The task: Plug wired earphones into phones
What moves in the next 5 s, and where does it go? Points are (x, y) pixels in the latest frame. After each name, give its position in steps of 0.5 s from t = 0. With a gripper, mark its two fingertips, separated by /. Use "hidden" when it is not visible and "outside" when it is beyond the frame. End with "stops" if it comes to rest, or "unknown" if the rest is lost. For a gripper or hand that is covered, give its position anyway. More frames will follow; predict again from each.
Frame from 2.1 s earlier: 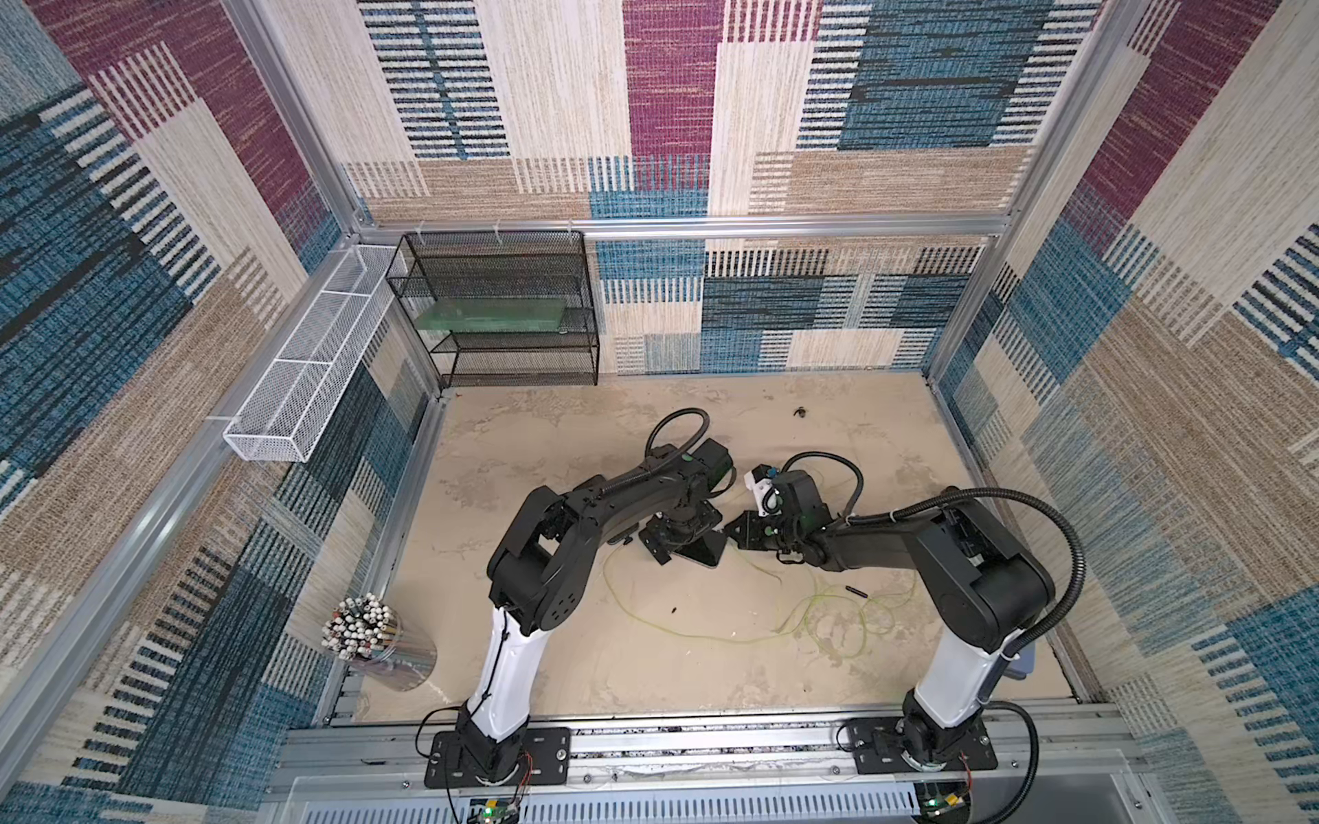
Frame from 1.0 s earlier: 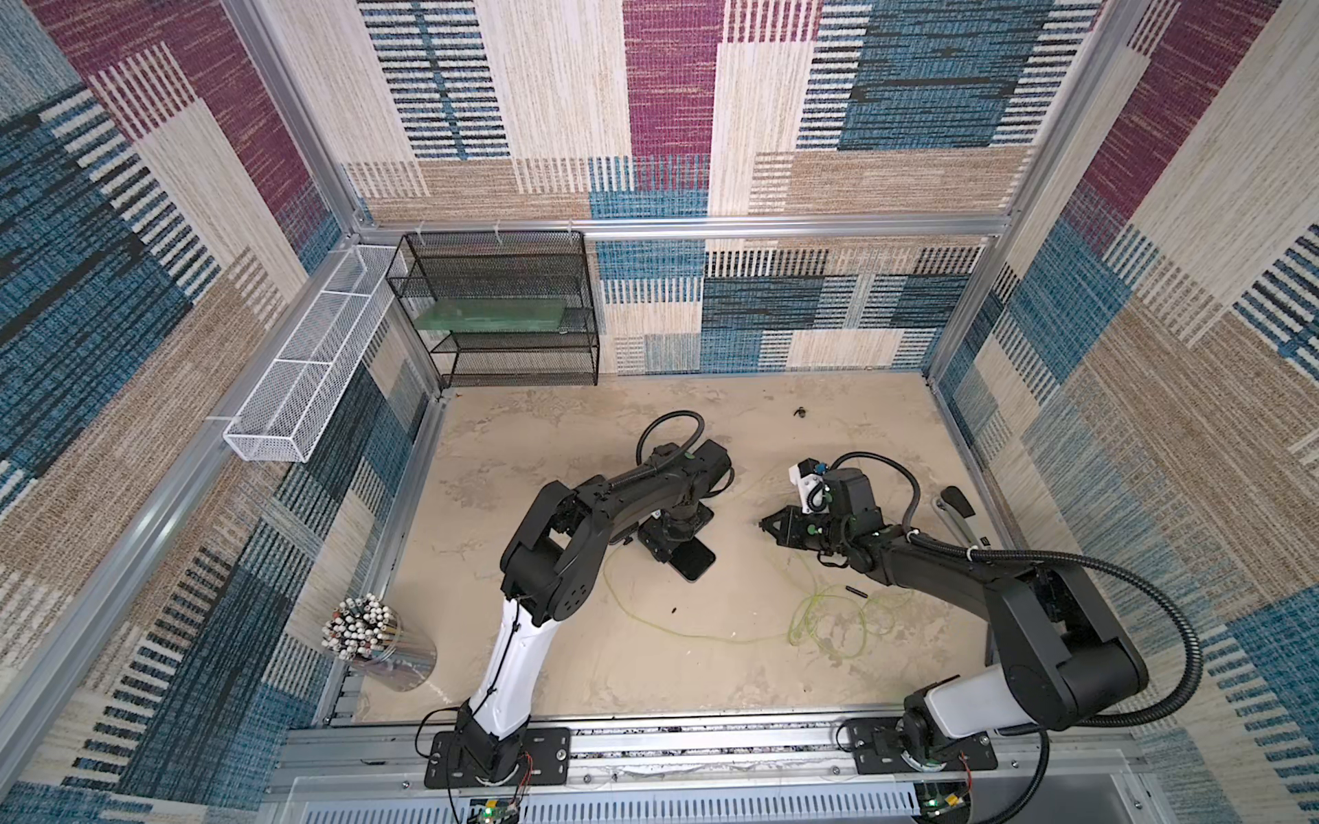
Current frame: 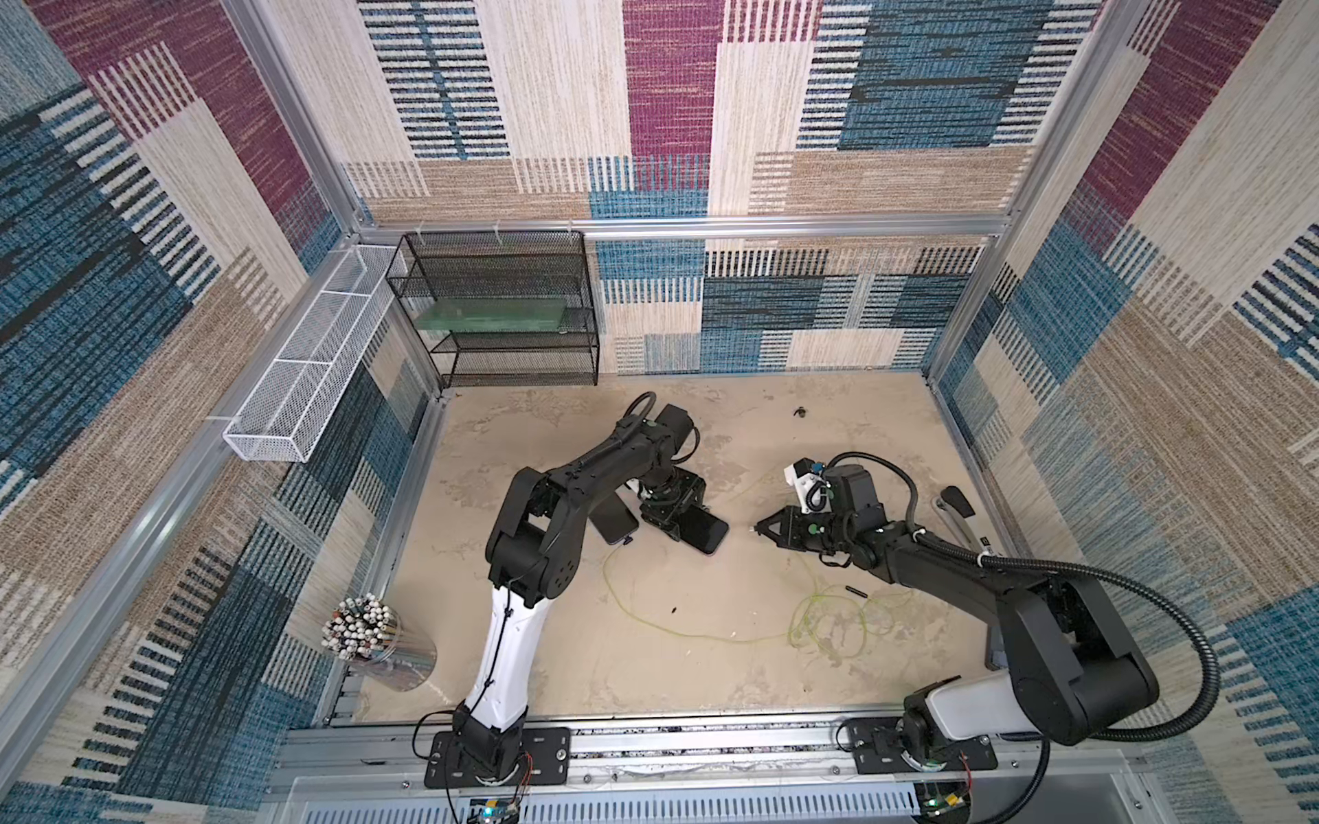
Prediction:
black smartphone: (692, 525) (687, 498) stops
left gripper: (676, 536)/(697, 507) (669, 511)/(685, 477) stops
right gripper: (754, 525)/(756, 531) (739, 524)/(741, 530) (734, 501)/(736, 507) (732, 498)/(734, 504) (732, 497)/(734, 503) (734, 501)/(736, 507) (732, 501)/(734, 507) stops

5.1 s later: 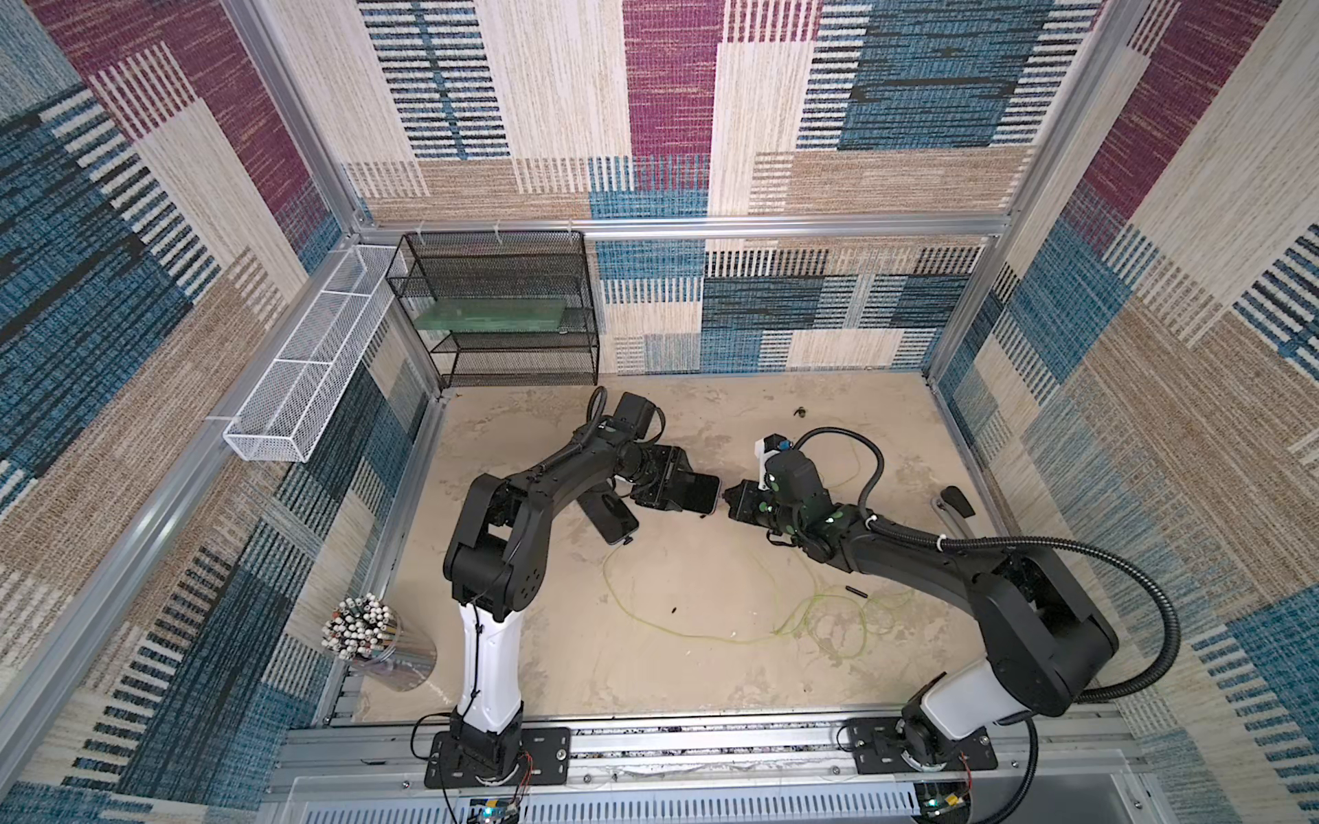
black smartphone: (688, 490) (690, 492) (692, 491) (691, 491) (688, 494) (688, 531) (687, 530) stops
left gripper: (676, 509)/(690, 472) (678, 511)/(690, 473) (678, 510)/(690, 471) (679, 507)/(696, 467) (680, 503)/(709, 461) (653, 495)/(682, 485) (620, 490)/(646, 477) (573, 493)/(595, 478) (517, 500)/(546, 492) (475, 493)/(521, 487) (468, 502)/(528, 491)
right gripper: (723, 492)/(725, 499) (727, 492)/(729, 499) (728, 491)/(730, 497) (725, 490)/(727, 496) (719, 488)/(721, 494) (742, 489)/(748, 504) (714, 498)/(716, 513) (712, 473)/(712, 495) (785, 458)/(785, 488) (819, 445)/(813, 482) (832, 441)/(825, 484)

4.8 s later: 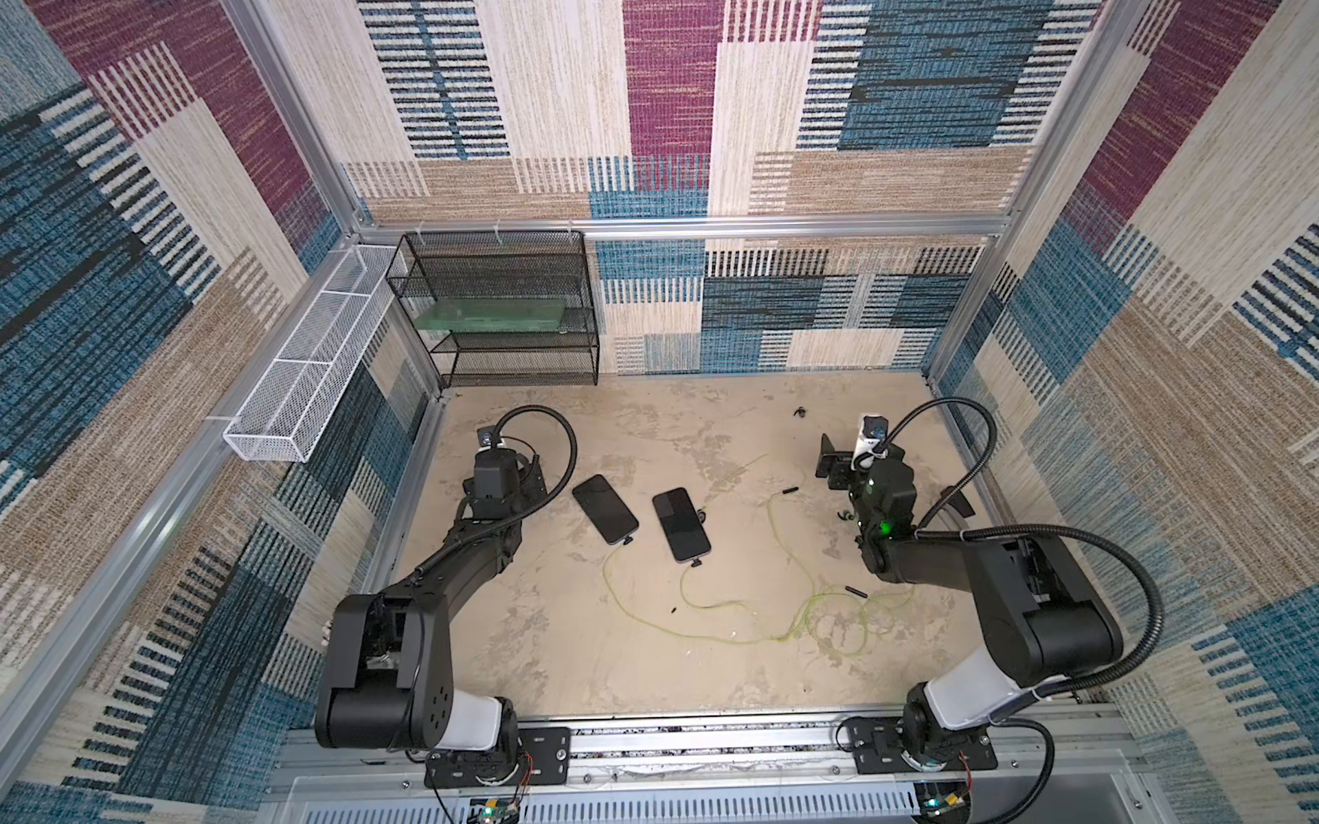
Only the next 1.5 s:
left gripper: (466, 486)/(524, 478) (469, 514)/(532, 502) (465, 509)/(537, 495) (470, 510)/(542, 498)
right gripper: (824, 435)/(816, 476) (842, 450)/(835, 494) (865, 472)/(849, 515) (861, 470)/(846, 515)

